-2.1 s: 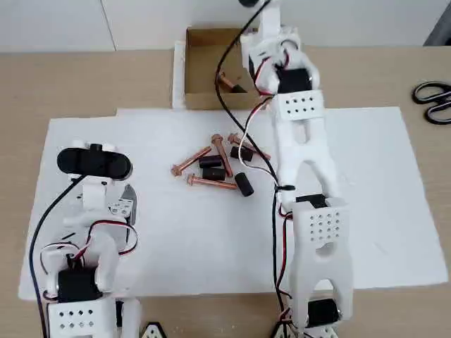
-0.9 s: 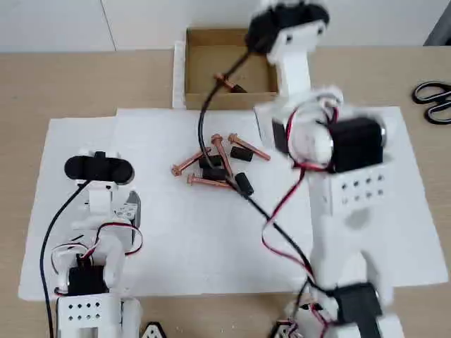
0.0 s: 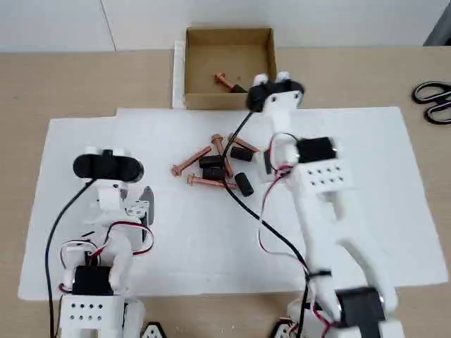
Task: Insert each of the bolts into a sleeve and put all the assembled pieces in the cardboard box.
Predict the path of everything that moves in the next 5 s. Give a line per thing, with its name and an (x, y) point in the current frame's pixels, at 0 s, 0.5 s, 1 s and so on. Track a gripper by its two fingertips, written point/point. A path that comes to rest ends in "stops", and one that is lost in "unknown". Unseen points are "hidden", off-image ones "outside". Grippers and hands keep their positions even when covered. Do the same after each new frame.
black sleeve: (244, 184) (244, 184) (244, 184) (246, 183) (257, 169) (272, 165) (322, 161) (336, 158) stops
copper bolt: (211, 182) (211, 182) (211, 182) (211, 182) (209, 190) (209, 192) (209, 192) (209, 192) (206, 197) (203, 203) (189, 199)
left gripper: (125, 186)/(148, 185) (123, 187)/(147, 187) (123, 187)/(147, 187) (123, 187)/(147, 187) (122, 182)/(145, 181) (125, 162)/(151, 161) (159, 162)/(182, 152) (178, 182)/(197, 169) (183, 190)/(198, 179) (186, 194)/(196, 185) (179, 186)/(187, 182)
right gripper: (261, 161)/(281, 155) (233, 175)/(250, 168) (235, 181)/(250, 175) (237, 181)/(250, 175) (249, 167)/(263, 163) (265, 162)/(279, 159) (316, 155)/(330, 156) (329, 151)/(343, 153) stops

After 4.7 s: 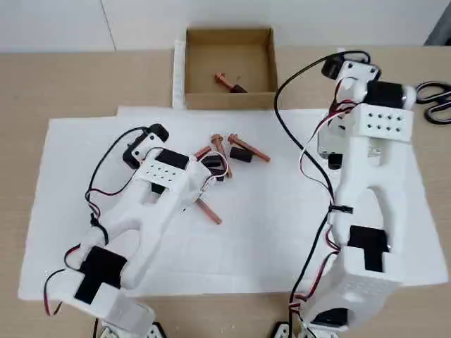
black sleeve: (336, 157) (336, 157) (332, 150) hidden (302, 168) (284, 158) (246, 158) (238, 159) (237, 159) (237, 160) (233, 164)
copper bolt: (202, 206) (181, 195) (167, 185) (162, 170) (164, 158) (169, 148) (170, 146) (186, 139) (183, 125) (174, 110) (179, 109)
left gripper: (187, 195)/(195, 188) (173, 180)/(182, 177) (165, 167)/(174, 168) (161, 150)/(171, 152) (159, 137)/(170, 137) (162, 129)/(173, 127) (162, 127)/(173, 125) (179, 118)/(191, 117) (173, 104)/(186, 102) (160, 89)/(176, 86) (163, 92)/(179, 89)
right gripper: (330, 151)/(344, 153) (330, 151)/(344, 153) (325, 144)/(340, 146) (314, 134)/(333, 132) (294, 169)/(311, 164) (275, 158)/(291, 153) (239, 159)/(254, 152) (230, 159)/(245, 153) (229, 160)/(245, 154) (229, 162)/(245, 155) (224, 164)/(239, 156)

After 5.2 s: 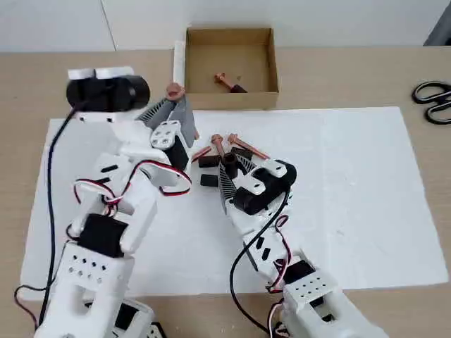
black sleeve: (230, 165) (219, 175) (216, 178) (213, 181) (210, 183) (212, 182) (212, 181) (212, 181) (212, 181) (212, 182) (210, 184)
copper bolt: (185, 113) (206, 129) (206, 133) (206, 137) (206, 141) (204, 145) (203, 153) stops
left gripper: (169, 98)/(185, 95) (193, 109)/(208, 109) (194, 114)/(208, 114) (194, 118)/(208, 118) (195, 123)/(209, 123) (191, 128)/(206, 128) (190, 135)/(204, 136) (192, 130)/(206, 130) (192, 132)/(206, 132) stops
right gripper: (221, 165)/(236, 156) (211, 174)/(225, 165) (208, 177)/(222, 167) (205, 179)/(219, 169) (202, 182)/(216, 172) (204, 181)/(218, 170) (204, 181)/(218, 170) (204, 181)/(218, 170) (204, 181)/(218, 170) (204, 182)/(218, 170) (202, 183)/(216, 172)

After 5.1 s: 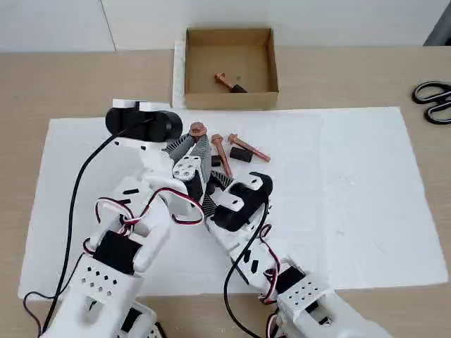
black sleeve: (209, 184) (208, 186) hidden hidden hidden hidden (211, 181) (222, 175) (241, 166) (257, 116) (265, 56)
copper bolt: (204, 151) (204, 156) (207, 165) (210, 172) (211, 175) (213, 177) (212, 179) hidden hidden hidden (264, 54)
left gripper: (192, 134)/(206, 134) (192, 139)/(206, 139) (196, 150)/(210, 152) (200, 159)/(214, 162) (201, 162)/(215, 166) (203, 164)/(218, 168) (195, 169)/(216, 175) (160, 170)/(189, 174) (112, 168)/(144, 165) (96, 170)/(128, 165) (100, 174)/(131, 169)
right gripper: (202, 184)/(215, 173) (200, 185)/(214, 174) (202, 183)/(217, 172) (204, 181)/(219, 170) (205, 181)/(220, 169) (206, 180)/(221, 169) (205, 181)/(220, 170) (215, 175)/(230, 166) (234, 166)/(248, 158) (249, 117)/(263, 111) (258, 56)/(271, 52)

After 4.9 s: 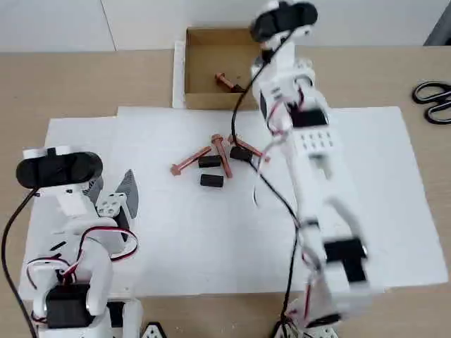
black sleeve: (268, 56) (254, 56) (257, 63) (261, 71) (265, 78) stops
copper bolt: (267, 54) (253, 55) (257, 61) (260, 68) (264, 74) stops
left gripper: (99, 174)/(130, 169) (101, 176)/(131, 170) (101, 176)/(131, 170) (101, 176)/(131, 170) (101, 176)/(131, 170) (102, 177)/(132, 172) (103, 178)/(134, 173) (98, 180)/(129, 176) (83, 186)/(114, 181) (68, 192)/(100, 187) (65, 194)/(98, 189)
right gripper: (261, 56)/(274, 52) (247, 57)/(259, 53) (260, 59)/(275, 56) (272, 62)/(290, 59) (285, 64)/(305, 62) (293, 97)/(317, 96) (300, 131)/(328, 130) (303, 156)/(331, 155) (296, 170)/(323, 167) (290, 184)/(315, 180) (233, 176)/(252, 166)

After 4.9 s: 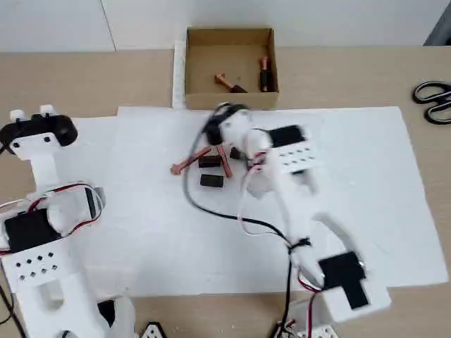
black sleeve: (211, 180) hidden hidden hidden (214, 183) (244, 151) (295, 146) (305, 144) (305, 144) (301, 145) (300, 145)
left gripper: (69, 193)/(102, 189) (49, 200)/(80, 188) (49, 200)/(80, 188) (49, 200)/(80, 188) (49, 200)/(80, 188) (82, 184)/(114, 180) (124, 162)/(151, 162) (159, 153)/(183, 157) (173, 157)/(194, 164) (180, 157)/(196, 165) (181, 157)/(190, 164)
right gripper: (241, 175)/(261, 166) (201, 180)/(215, 165) (203, 183)/(216, 170) (204, 184)/(215, 175) (206, 182)/(217, 174) (235, 150)/(248, 144) (287, 142)/(301, 139) (297, 140)/(311, 138) (297, 140)/(311, 138) (293, 141)/(307, 139) (292, 142)/(306, 139)

